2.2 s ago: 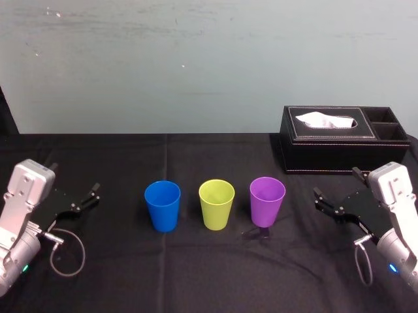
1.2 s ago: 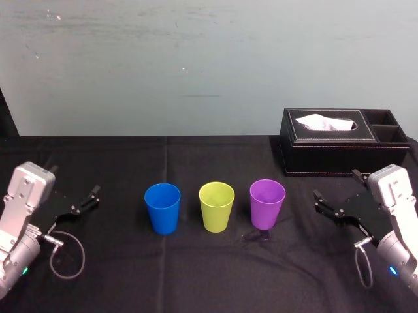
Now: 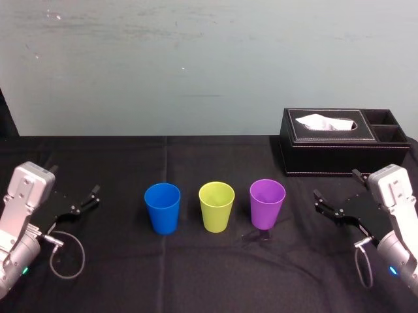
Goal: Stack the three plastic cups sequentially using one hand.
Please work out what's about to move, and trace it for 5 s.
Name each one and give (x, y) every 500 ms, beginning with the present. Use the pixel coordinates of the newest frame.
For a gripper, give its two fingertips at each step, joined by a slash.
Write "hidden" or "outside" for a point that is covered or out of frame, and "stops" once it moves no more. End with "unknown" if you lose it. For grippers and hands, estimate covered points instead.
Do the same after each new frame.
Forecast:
robot's right gripper: (317, 189)/(352, 171) (317, 189)/(352, 171) (317, 189)/(352, 171) (319, 189)/(356, 171) (302, 203)/(337, 189) (276, 223)/(309, 209) (262, 221)/(294, 207) (253, 212)/(284, 199) (249, 211)/(281, 198) (248, 211)/(279, 197) (245, 207)/(276, 194)

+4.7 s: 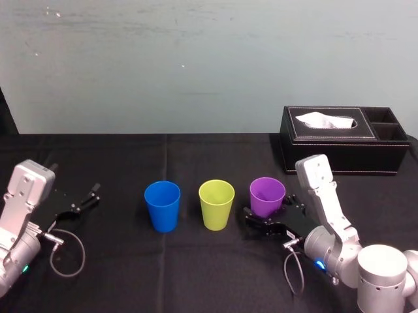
purple plastic cup: (266, 202) (267, 201) (267, 200) (268, 200) (270, 181) (259, 155) (219, 140) (182, 147) (162, 160) (161, 165) (161, 169)
robot's right gripper: (246, 210)/(277, 196) (246, 207)/(277, 194) (246, 206)/(276, 194) (249, 204)/(272, 195) (253, 189)/(276, 177) (240, 159)/(264, 146) (199, 149)/(221, 133) (161, 159)/(183, 141) (142, 173)/(164, 155) (141, 177)/(162, 159) (142, 182)/(163, 164)

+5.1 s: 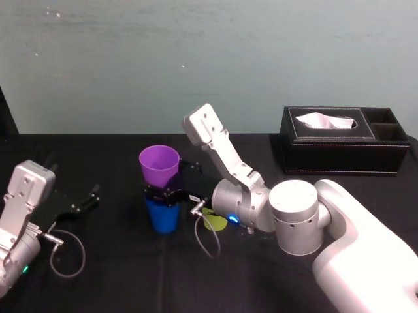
purple plastic cup: (161, 170) (161, 172) (161, 173) (160, 175) (160, 180) (162, 198) (163, 202) stops
robot's right gripper: (142, 182)/(163, 165) (146, 183)/(167, 166) (142, 184)/(163, 167) (142, 185)/(163, 168) (142, 188)/(162, 171) (140, 189)/(165, 169) (138, 191)/(167, 168) (149, 167)/(180, 146) (177, 167)/(211, 147) (209, 210)/(243, 192) (213, 233)/(247, 215)

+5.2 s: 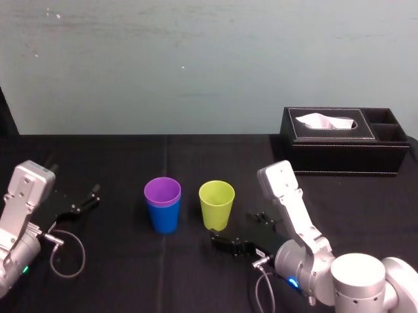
lime green plastic cup: (216, 204) (216, 204) (216, 204) (216, 204) (216, 204) (216, 204) (216, 204) (216, 203) (216, 203) (209, 191) (197, 171)
robot's right gripper: (212, 231)/(246, 215) (204, 227)/(237, 212) (203, 221)/(235, 207) (199, 219)/(232, 204) (201, 217)/(233, 203) (198, 215)/(230, 201) (198, 213)/(230, 199) (195, 210)/(227, 196) (195, 210)/(227, 196) (200, 207)/(223, 197) (194, 183)/(218, 171)

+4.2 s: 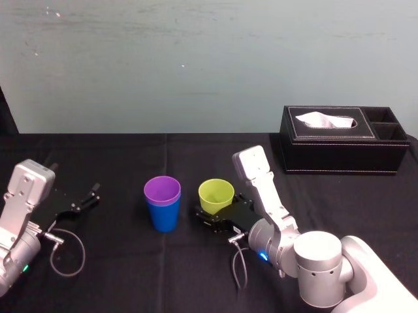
lime green plastic cup: (216, 203) (204, 183) (193, 164) (182, 144) (161, 156) (158, 162) (159, 168) (160, 172) (161, 174) (161, 178) (162, 186)
robot's right gripper: (198, 209)/(225, 197) (199, 200)/(223, 189) (189, 167)/(213, 154) (160, 153)/(184, 139) (139, 166)/(163, 151) (138, 172)/(162, 158) (140, 178)/(163, 164) (140, 179)/(163, 165) (143, 183)/(166, 169) (142, 186)/(165, 171) (139, 188)/(170, 169)

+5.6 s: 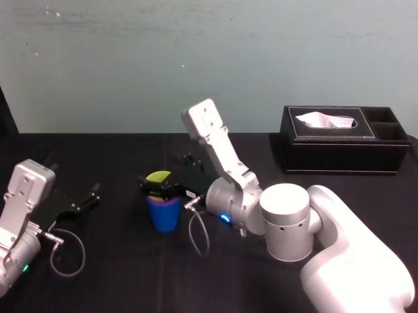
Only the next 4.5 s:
robot's right gripper: (139, 177)/(172, 158) (167, 153)/(203, 140) (205, 163)/(242, 153) (214, 172)/(250, 163) stops

